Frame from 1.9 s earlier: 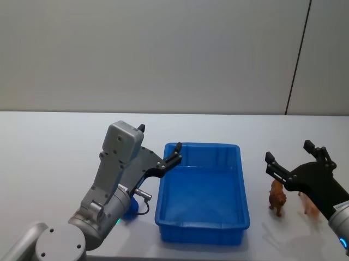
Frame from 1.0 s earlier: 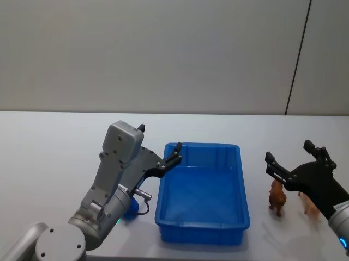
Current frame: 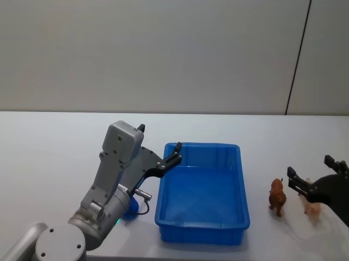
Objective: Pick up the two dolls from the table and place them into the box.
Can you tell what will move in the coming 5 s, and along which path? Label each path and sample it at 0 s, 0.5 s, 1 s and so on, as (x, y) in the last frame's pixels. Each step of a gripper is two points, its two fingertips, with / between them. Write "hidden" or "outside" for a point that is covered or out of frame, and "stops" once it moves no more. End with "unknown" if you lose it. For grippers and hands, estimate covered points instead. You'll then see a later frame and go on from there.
pink toy pig: (310, 197) (310, 197) (310, 197) (310, 197) (310, 197) (310, 197) (311, 179) (308, 147) (269, 150) (235, 162) (223, 188)
robot's right gripper: (288, 172)/(323, 161) (300, 187)/(334, 176) (300, 201)/(333, 190) (296, 206)/(328, 196) (294, 209)/(325, 200) (298, 206)/(315, 201) (303, 188)/(315, 185) (298, 155)/(310, 152) (266, 148)/(278, 143) (225, 174)/(235, 167) (207, 194)/(224, 181)

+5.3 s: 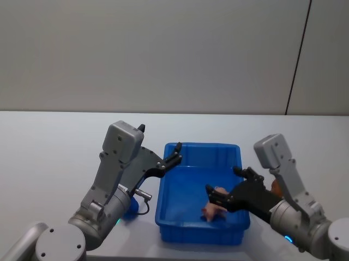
pink toy pig: (216, 203) (216, 203) (216, 203) (216, 203) (216, 203) (216, 203) (216, 203) (216, 203) (217, 201) (217, 196) (217, 194)
brown toy lion: (278, 197) (278, 197) (278, 197) (278, 197) (278, 197) (280, 192) (283, 173) (269, 153) (238, 168) (216, 207) (215, 207)
robot's right gripper: (207, 190)/(232, 172) (231, 176)/(260, 159) (251, 184)/(281, 168) (264, 194)/(294, 179) (266, 202)/(292, 188) (272, 200)/(286, 193) (277, 183)/(291, 177) (264, 156)/(277, 150) (225, 170)/(238, 162) (205, 187)/(227, 172) (219, 176)/(249, 158)

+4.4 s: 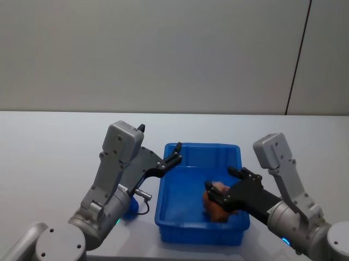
small round blue toy: (128, 208) (128, 208) (128, 208) (128, 208) (128, 208) (128, 208) (128, 208) (128, 207) (128, 206) (131, 195) (141, 169)
robot's left gripper: (141, 126)/(176, 143) (141, 126)/(176, 143) (141, 126)/(176, 143) (138, 131)/(173, 148) (121, 154)/(155, 172) (104, 182)/(137, 198) (106, 190)/(136, 208) (112, 192)/(138, 211) (120, 197)/(136, 209) (124, 190)/(136, 199) (137, 159)/(147, 168)
robot's right gripper: (207, 186)/(226, 173) (213, 179)/(242, 161) (243, 173)/(273, 157) (256, 173)/(287, 158) (260, 173)/(290, 158) stops

